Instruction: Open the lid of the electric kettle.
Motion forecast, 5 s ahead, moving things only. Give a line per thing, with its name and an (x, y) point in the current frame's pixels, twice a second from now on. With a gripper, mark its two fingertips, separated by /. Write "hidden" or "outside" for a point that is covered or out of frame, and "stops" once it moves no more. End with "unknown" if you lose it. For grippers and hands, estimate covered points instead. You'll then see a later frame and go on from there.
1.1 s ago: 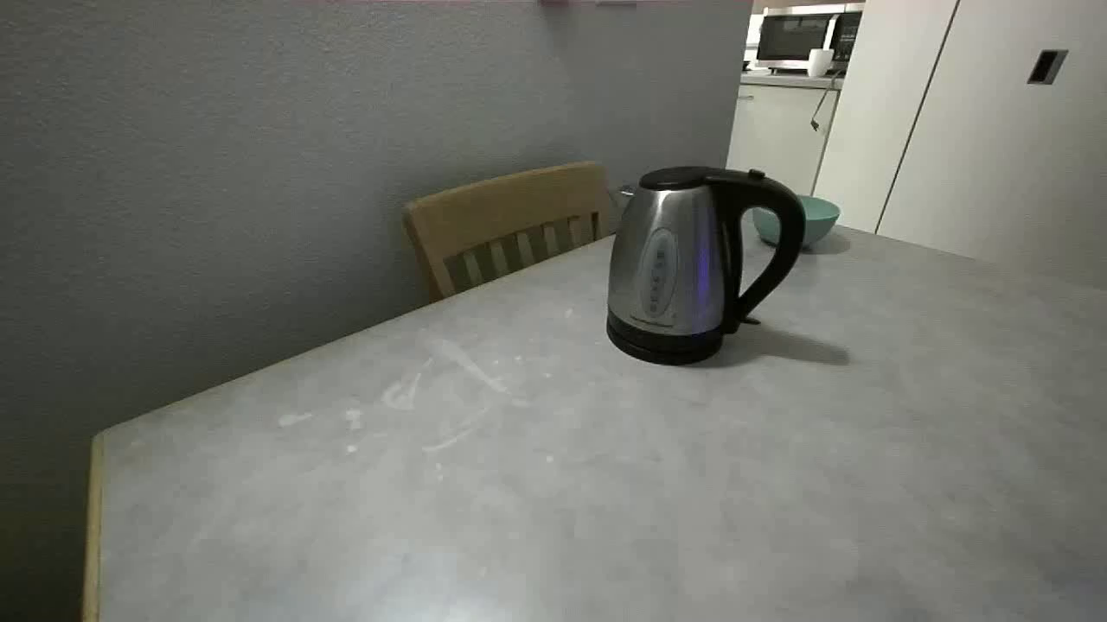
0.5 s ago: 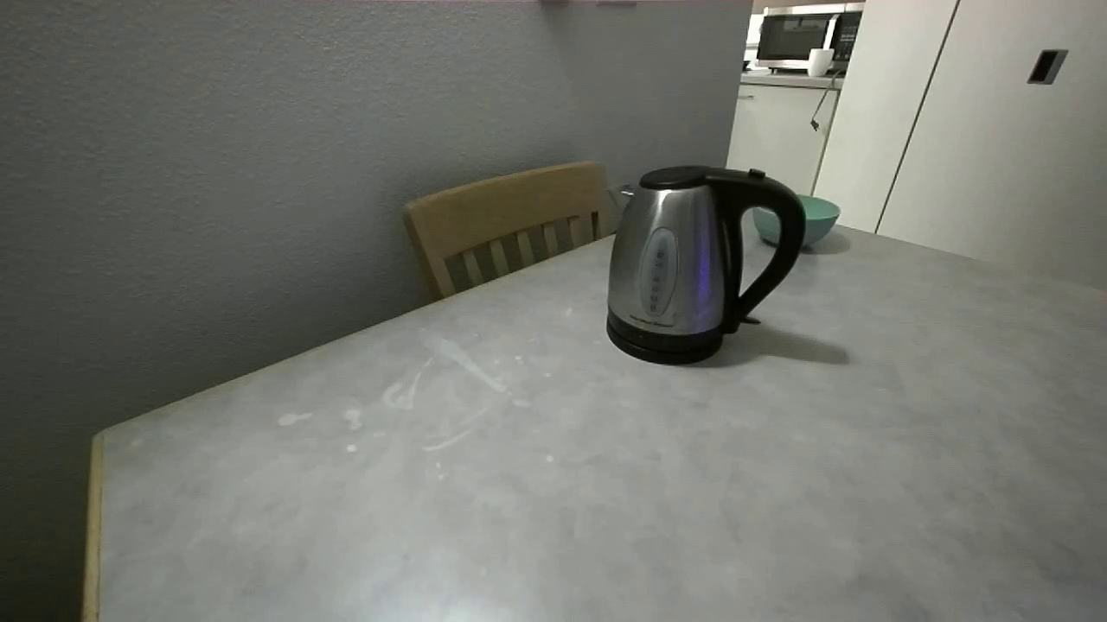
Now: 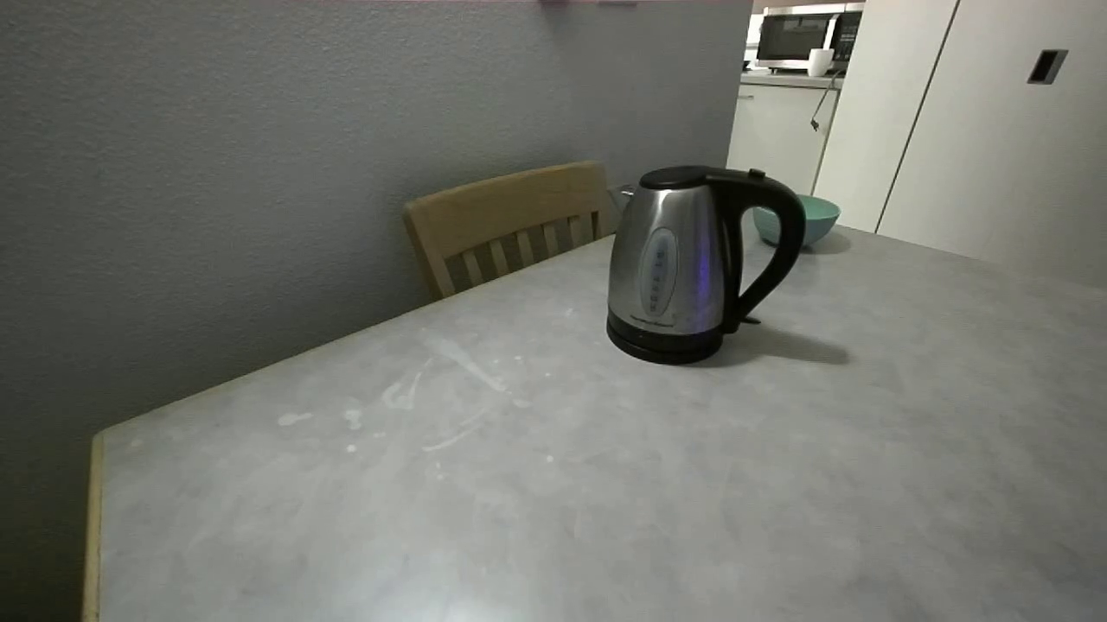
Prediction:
gripper: outside outside (1026, 94)/(982, 102) (930, 5)/outside (935, 2)/(843, 1) outside/(854, 2) (866, 23)/(810, 19) (797, 98)/(793, 98) (788, 147)/(787, 147) (767, 182)/(766, 182) (757, 150)/(756, 151)

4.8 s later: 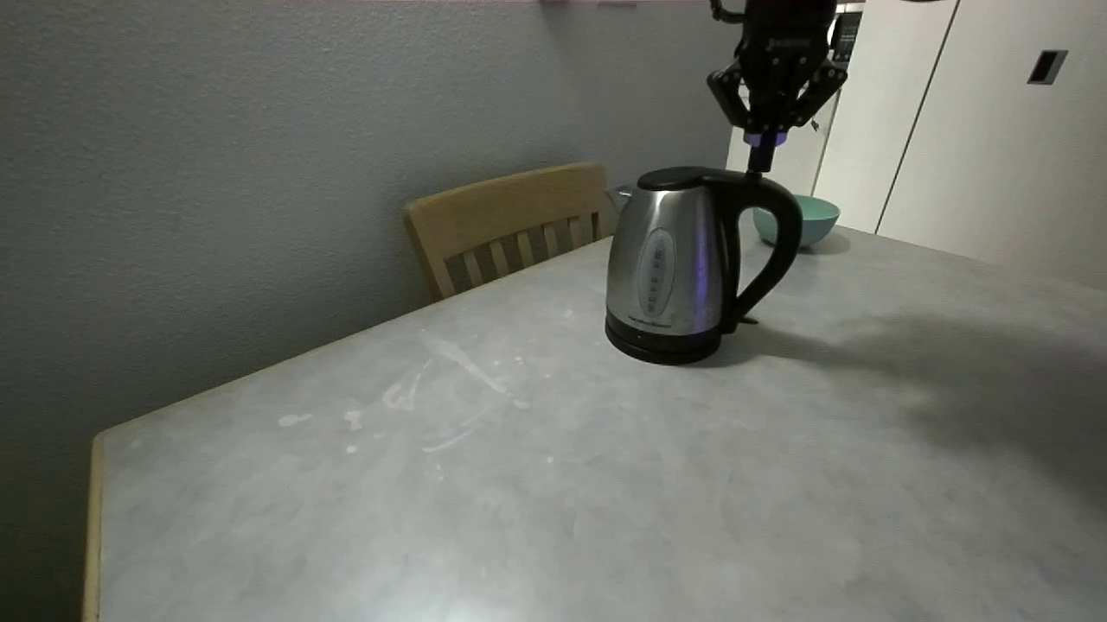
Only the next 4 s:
black kettle lid: (676, 176) (677, 174) (687, 149) (690, 146) stops
gripper: (759, 169)/(758, 169) (763, 135)/(762, 135) (761, 177)/(760, 177) (756, 174)/(756, 174) (743, 115)/(742, 116) (745, 65)/(744, 65) (757, 62)/(729, 63) (779, 51)/(703, 53) (781, 50)/(693, 48)

